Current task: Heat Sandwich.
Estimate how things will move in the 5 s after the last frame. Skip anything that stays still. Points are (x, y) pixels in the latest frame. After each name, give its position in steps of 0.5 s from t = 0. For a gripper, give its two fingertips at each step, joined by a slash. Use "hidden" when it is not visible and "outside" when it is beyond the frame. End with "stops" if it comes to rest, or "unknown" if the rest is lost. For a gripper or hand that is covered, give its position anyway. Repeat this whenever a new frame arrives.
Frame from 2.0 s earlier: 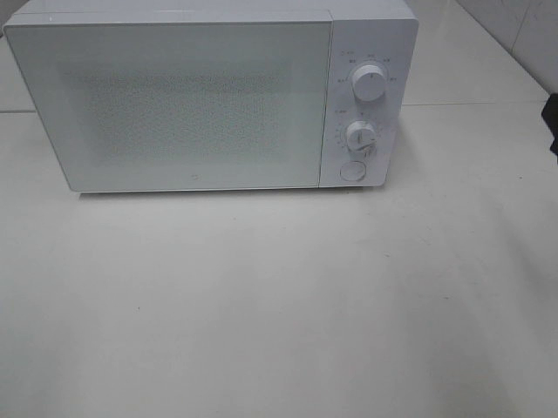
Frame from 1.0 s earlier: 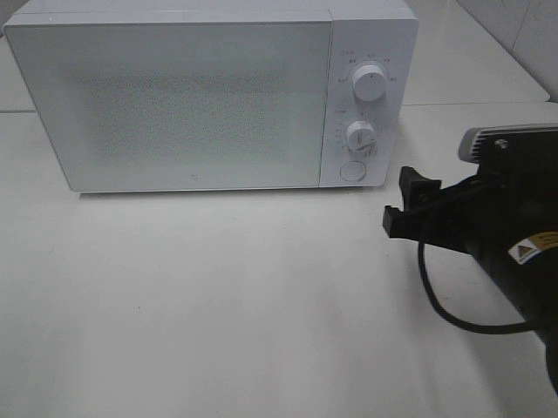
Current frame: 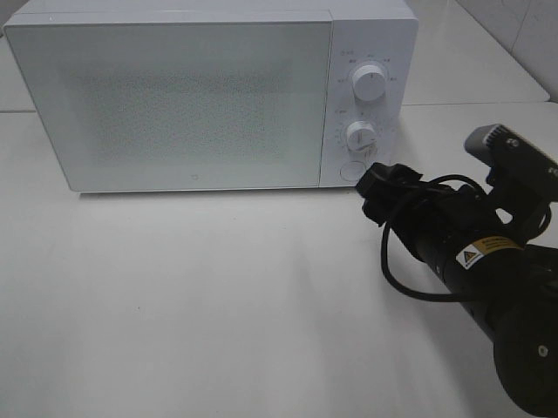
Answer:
white microwave door: (179, 106) (179, 106) (179, 106) (179, 106) (179, 106) (179, 106) (179, 106) (179, 106) (176, 117) (152, 153) (109, 189)
black robot gripper: (363, 179)/(369, 181) (396, 187)/(398, 192) (403, 191)/(403, 198) (380, 181)/(380, 188) (365, 173)/(365, 180) (353, 166)/(353, 172) stops

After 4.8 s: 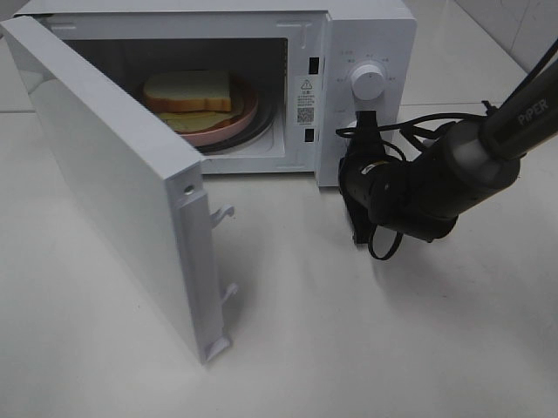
white microwave door: (122, 181) (89, 200) stops
black robot gripper: (350, 164)/(350, 170) (350, 164)/(350, 170) (353, 164)/(353, 170) (360, 184)/(362, 190) (348, 223)/(353, 226) (333, 199)/(340, 197) (341, 166)/(349, 166) (366, 161)/(376, 166) (367, 169)/(379, 163) (364, 177)/(374, 144) (339, 190)/(345, 151)

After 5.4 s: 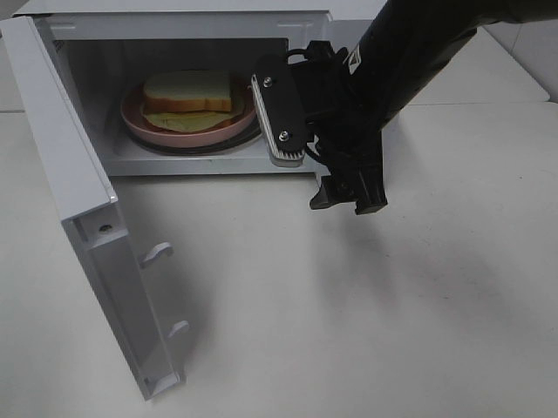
sandwich: (190, 101) (190, 101) (190, 101) (190, 101) (190, 101) (190, 101) (190, 101) (194, 102) (200, 103) (205, 104) (194, 97)
black robot gripper: (311, 206)/(316, 167) (272, 197)/(276, 159) (223, 183)/(227, 146) (213, 167)/(217, 133) (203, 151)/(207, 120) (200, 157)/(203, 125) (198, 159)/(201, 131) (199, 158)/(201, 136) (201, 155)/(202, 142) (202, 153)/(203, 147) (204, 150)/(205, 144)

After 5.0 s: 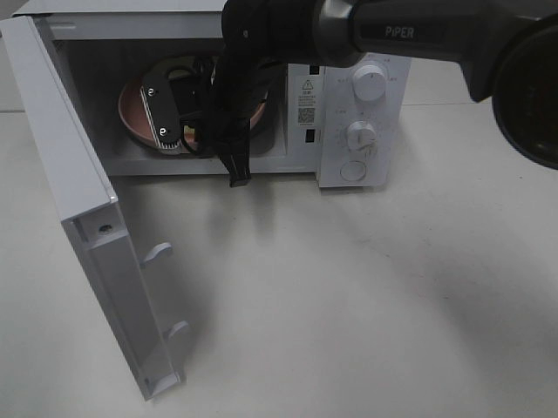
pink plate: (192, 106) (197, 116) (205, 118) (209, 128) (223, 135) (250, 151) (282, 171) (321, 182) (366, 179) (424, 176) (482, 187)
sandwich: (194, 97) (200, 105) (208, 105) (213, 117) (227, 125) (253, 140) (284, 160) (322, 169) (369, 164) (425, 162) (482, 174)
black robot gripper: (204, 150)/(205, 144) (212, 160)/(213, 154) (223, 165)/(224, 159) (235, 180)/(236, 174) (255, 190)/(256, 184) (286, 208)/(287, 202) (327, 234)/(328, 227) (374, 252)/(375, 244) (424, 251)/(424, 243) (480, 245)/(480, 237) (512, 247)/(514, 240)

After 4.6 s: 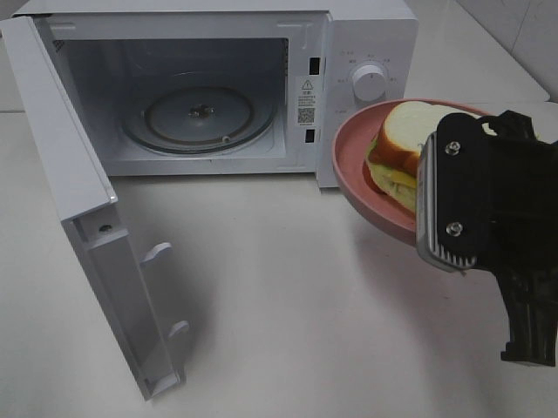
pink plate: (436, 176) (493, 189) (550, 203) (556, 210) (551, 247) (556, 260) (556, 254) stops
sandwich: (437, 162) (494, 177) (550, 191) hidden (556, 236) (556, 247) stops
black robot gripper: (491, 244)/(492, 236) (517, 248)/(520, 240) (544, 252)/(547, 245) (531, 243)/(535, 237) (494, 262)/(499, 255) (504, 268)/(509, 261) (500, 261)/(506, 254) (498, 263)/(507, 252) (487, 257)/(507, 243) (477, 250)/(506, 234) (475, 238)/(509, 220)

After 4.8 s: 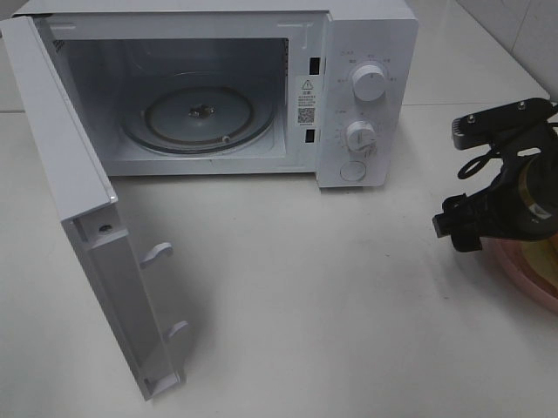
black robot gripper: (471, 246)/(506, 228) (482, 225)/(514, 208) (492, 218)/(523, 199) outside outside outside outside outside outside outside outside

